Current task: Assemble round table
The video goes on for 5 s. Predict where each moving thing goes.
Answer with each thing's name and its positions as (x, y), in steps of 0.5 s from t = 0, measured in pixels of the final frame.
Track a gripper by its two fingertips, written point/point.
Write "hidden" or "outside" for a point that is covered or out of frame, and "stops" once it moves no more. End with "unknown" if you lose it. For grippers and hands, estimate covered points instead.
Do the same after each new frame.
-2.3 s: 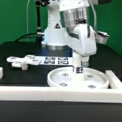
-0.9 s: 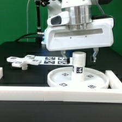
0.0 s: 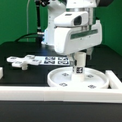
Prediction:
gripper: (75, 66)/(87, 61) (77, 66)/(82, 61) (87, 66)/(81, 60) (86, 66)/(76, 61) (83, 66)/(77, 62) (82, 65)/(77, 62) (78, 65)/(80, 61) (75, 64)/(82, 62) (74, 64)/(85, 62) (73, 63)/(85, 63) (73, 62)/(84, 64)

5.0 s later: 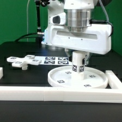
gripper: (73, 62)/(84, 64) (74, 61)/(83, 64) (75, 62)/(81, 65) (74, 57)/(89, 60) (73, 54)/(88, 57) (67, 51)/(85, 52) (64, 51)/(82, 51) (57, 52)/(75, 50) (55, 54)/(71, 51) (21, 59)/(39, 56) (18, 60)/(36, 57)

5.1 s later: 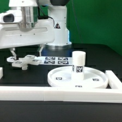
white cross-shaped table base: (24, 61) (24, 61) (24, 61) (24, 61) (24, 61) (24, 61) (24, 61) (33, 51) (65, 45) (67, 49) (79, 39)
gripper: (17, 60)/(35, 57) (8, 57)/(25, 55) (12, 58)/(29, 56) (14, 60)/(31, 58) (15, 62)/(32, 59) (16, 64)/(32, 61) (18, 64)/(29, 62) (27, 53)/(39, 51) (58, 46)/(71, 45) (61, 50)/(73, 49) (74, 38)/(87, 37)

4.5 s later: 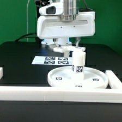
white cross-shaped table base: (67, 49) (79, 39) (81, 38) (83, 38) (83, 41) (81, 44) (80, 45) (79, 47) (79, 49) stops
gripper: (61, 50)/(73, 49) (74, 38)/(87, 37) (76, 39)/(89, 37) (76, 40)/(89, 39) (76, 43)/(89, 41) (74, 45)/(87, 44) (73, 47)/(86, 45) (72, 49)/(85, 48) (72, 51)/(85, 50) stops

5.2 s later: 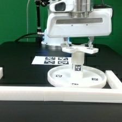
gripper: (72, 51)/(85, 50) (73, 50)/(86, 51) (74, 50)/(85, 52) (77, 50)/(81, 52) (78, 48)/(84, 52) (79, 45)/(86, 48) (78, 46)/(94, 47) (77, 46)/(97, 45) (73, 47)/(92, 43) (73, 49)/(90, 45) (71, 52)/(87, 47)

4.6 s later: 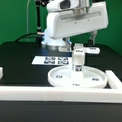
white cross-shaped table base: (79, 50) (78, 50) (79, 50) (79, 50) (79, 50) (79, 50) (79, 50) (77, 50) stops
gripper: (72, 50)/(89, 46) (70, 52)/(87, 48) (74, 50)/(80, 48) (76, 49)/(76, 49) (76, 48)/(80, 47) (70, 48)/(85, 44) (70, 52)/(85, 47) (70, 53)/(84, 49) (72, 53)/(82, 50) (69, 52)/(83, 50) (71, 51)/(84, 51)

